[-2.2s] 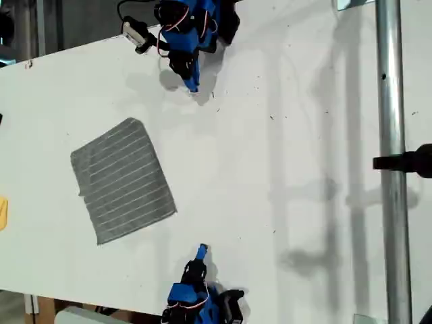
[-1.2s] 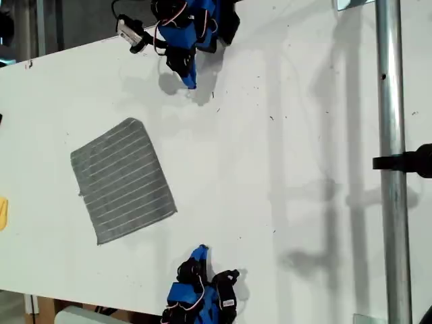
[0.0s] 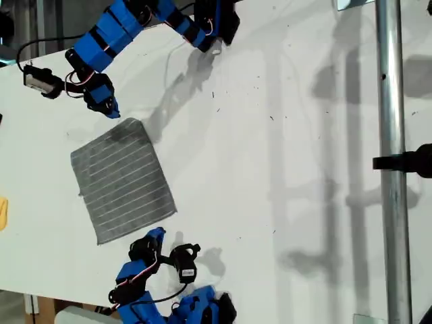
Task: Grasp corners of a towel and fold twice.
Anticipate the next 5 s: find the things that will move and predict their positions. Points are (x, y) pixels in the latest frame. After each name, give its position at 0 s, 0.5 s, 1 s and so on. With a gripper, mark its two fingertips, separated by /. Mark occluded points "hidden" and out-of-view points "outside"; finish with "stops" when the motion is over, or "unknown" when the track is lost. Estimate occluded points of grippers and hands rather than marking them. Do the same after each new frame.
grey striped towel: (123, 181) (123, 181) (123, 181) (123, 181) (123, 181) (125, 179) (125, 181) (125, 181) (131, 180) (140, 179) (149, 178)
robot's left gripper: (160, 227)/(160, 227) (154, 227)/(154, 227) (154, 227)/(154, 227) (155, 226)/(155, 226) (155, 226)/(155, 226) (158, 226)/(158, 226) (158, 216)/(159, 205) (163, 212)/(165, 200) (167, 208)/(170, 195) (168, 210)/(168, 209) (181, 217)/(181, 216)
robot's right gripper: (115, 111)/(115, 111) (111, 109)/(109, 123) (117, 114)/(118, 132) (133, 115)/(136, 131) (131, 113)/(133, 122) (137, 124)/(137, 125) (138, 125)/(138, 126) (139, 125)/(139, 125) (140, 125)/(140, 125) (142, 126)/(142, 127) (156, 126)/(157, 127)

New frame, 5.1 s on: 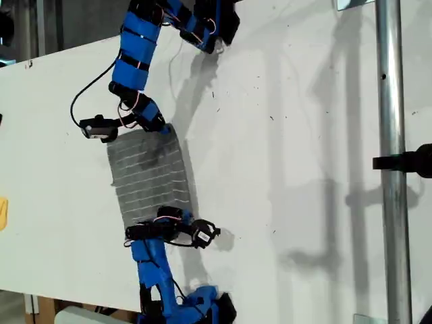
grey striped towel: (151, 178) (188, 181) (180, 182) (169, 183) (159, 184) (161, 184) stops
robot's left gripper: (186, 219)/(186, 219) (227, 232)/(227, 232) (196, 238)/(196, 238) (151, 243)/(151, 243) (156, 241)/(156, 240) (173, 238)/(173, 237) stops
robot's right gripper: (162, 126)/(162, 127) (208, 119)/(208, 119) (176, 122)/(176, 122) (128, 130)/(128, 131) (137, 126)/(137, 126) (158, 122)/(158, 122) (153, 125)/(154, 130) (143, 133)/(147, 147) (150, 136)/(153, 149) (148, 146)/(148, 149) (144, 141)/(144, 141)

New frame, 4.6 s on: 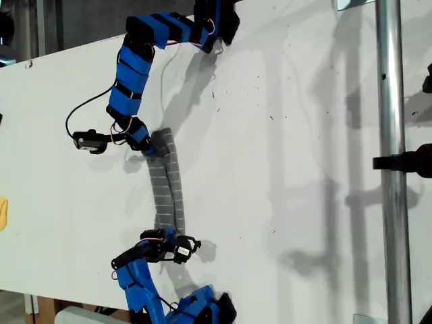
grey striped towel: (166, 182) (162, 181) (157, 180) (164, 181) (164, 181) (164, 181) (164, 181) (160, 180) (154, 179) (158, 174) (162, 175)
robot's left gripper: (174, 237)/(174, 235) (171, 237)/(171, 234) (163, 241)/(163, 238) (169, 236)/(169, 234) (169, 236)/(169, 234) (170, 238)/(170, 235) (170, 238)/(170, 235) (164, 239)/(164, 238) (147, 236)/(147, 235) (164, 230)/(164, 229) (174, 230)/(174, 229)
robot's right gripper: (148, 146)/(149, 147) (137, 138)/(137, 138) (123, 128)/(123, 128) (146, 128)/(146, 128) (139, 130)/(142, 148) (151, 137)/(154, 153) (152, 143)/(152, 145) (136, 134)/(136, 134) (123, 132)/(123, 132) (134, 126)/(134, 126) (149, 126)/(149, 126)

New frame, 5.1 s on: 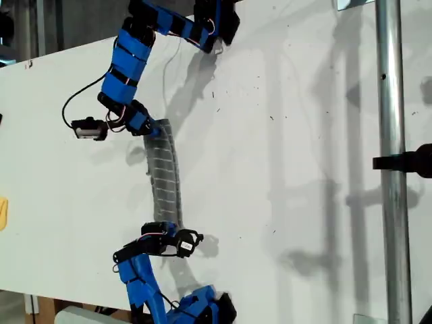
grey striped towel: (163, 176) (164, 177) (164, 178) (165, 178) (165, 178) (165, 178) (165, 181) (168, 170) (175, 146) (181, 133) (181, 137)
robot's left gripper: (174, 229)/(174, 229) (178, 230)/(179, 221) (175, 238)/(174, 222) (183, 255)/(180, 243) (201, 246)/(200, 241) (203, 245)/(202, 241) stops
robot's right gripper: (154, 126)/(154, 126) (159, 119)/(159, 120) (143, 108)/(144, 119) (138, 72)/(131, 93) (177, 71)/(167, 93) (164, 81)/(155, 104) (161, 118)/(155, 140) (160, 130)/(160, 131) (163, 78)/(163, 79) (161, 141)/(159, 147) (146, 122)/(144, 126)

